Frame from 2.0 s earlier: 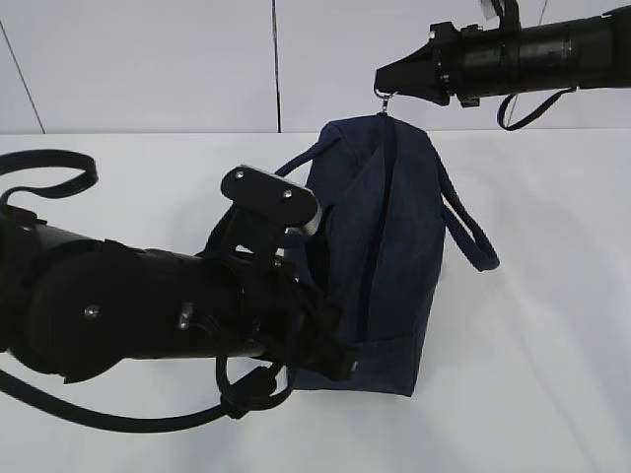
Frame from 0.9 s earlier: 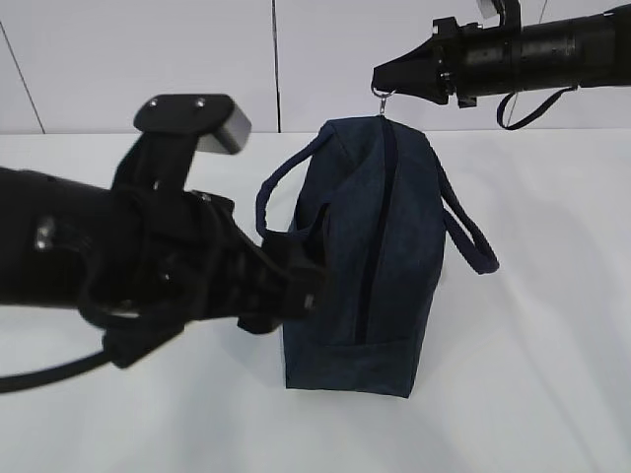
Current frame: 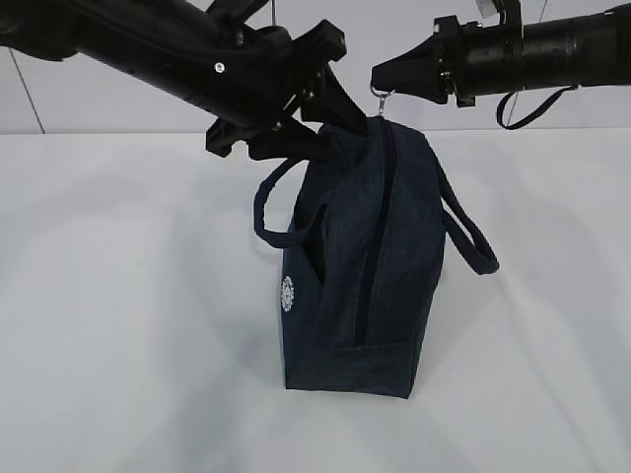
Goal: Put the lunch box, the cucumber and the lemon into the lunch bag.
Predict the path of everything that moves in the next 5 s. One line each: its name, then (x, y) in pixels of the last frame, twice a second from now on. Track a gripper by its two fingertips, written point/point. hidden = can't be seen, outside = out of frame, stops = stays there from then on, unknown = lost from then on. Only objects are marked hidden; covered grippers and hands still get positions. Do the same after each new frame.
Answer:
navy blue lunch bag: (363, 256) (363, 256) (363, 256) (362, 257) (353, 254) (358, 248) (353, 246) (348, 240) (343, 228) (344, 225) (352, 222)
robot's left gripper: (341, 153)/(373, 130) (315, 164)/(345, 143) (310, 164)/(340, 144) (339, 162)/(368, 142) (343, 160)/(348, 157) (350, 145)/(351, 145) (349, 145)/(349, 145) (347, 137)/(347, 137) (357, 127)/(357, 127) (361, 116)/(361, 116) (388, 118)/(388, 118)
robot's right gripper: (369, 81)/(370, 82) (369, 82)/(369, 82) (369, 82)/(369, 82) (369, 82)/(369, 82) (369, 82)/(369, 82) (369, 82)/(369, 82) (370, 81)/(370, 82) (369, 65)/(369, 65) (369, 59)/(369, 59) (369, 58)/(369, 58) (370, 64)/(370, 64)

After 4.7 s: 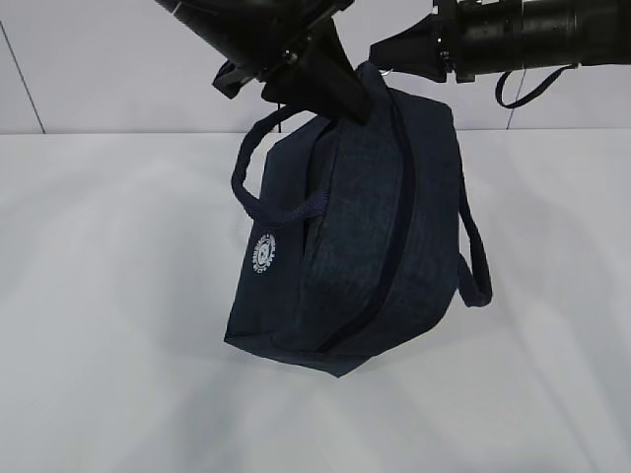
navy blue lunch bag: (349, 225) (354, 221) (360, 217) (361, 210) (379, 218) (358, 186) (336, 182) (331, 211) (320, 218) stops
robot's left gripper: (373, 120)/(373, 120) (387, 101)/(387, 101) (385, 82)/(386, 82) (390, 73)/(390, 73) (401, 76)/(401, 76) (382, 33)/(382, 33) (378, 81)/(378, 81) (317, 114)/(317, 114) (270, 126)/(296, 98) outside outside
robot's right gripper: (369, 59)/(369, 60) (370, 64)/(371, 65) (367, 65)/(367, 65) (365, 63)/(365, 63) (365, 39)/(370, 49) outside outside outside outside outside outside

